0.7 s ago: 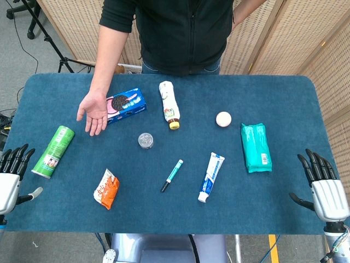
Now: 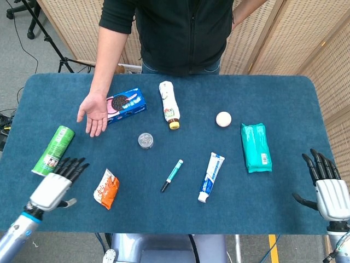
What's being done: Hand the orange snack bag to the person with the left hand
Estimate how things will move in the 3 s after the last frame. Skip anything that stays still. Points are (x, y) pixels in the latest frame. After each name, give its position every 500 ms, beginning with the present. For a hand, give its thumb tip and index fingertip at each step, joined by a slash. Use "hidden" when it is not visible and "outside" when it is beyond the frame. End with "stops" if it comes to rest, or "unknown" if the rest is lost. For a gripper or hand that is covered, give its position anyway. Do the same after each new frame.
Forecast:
orange and white snack bag: (107, 189) (107, 189) (107, 188) (89, 157) (84, 120) (91, 116) (91, 115)
left robot hand: (75, 201)/(89, 164) (102, 201)/(122, 170) (107, 198)/(119, 180) (90, 164)/(98, 149) (84, 130)/(90, 108) (86, 128)/(86, 86) (56, 146)/(43, 102)
right robot hand: (293, 194)/(303, 154) (298, 191)/(312, 152) (296, 192)/(310, 153) (296, 192)/(309, 153) stops

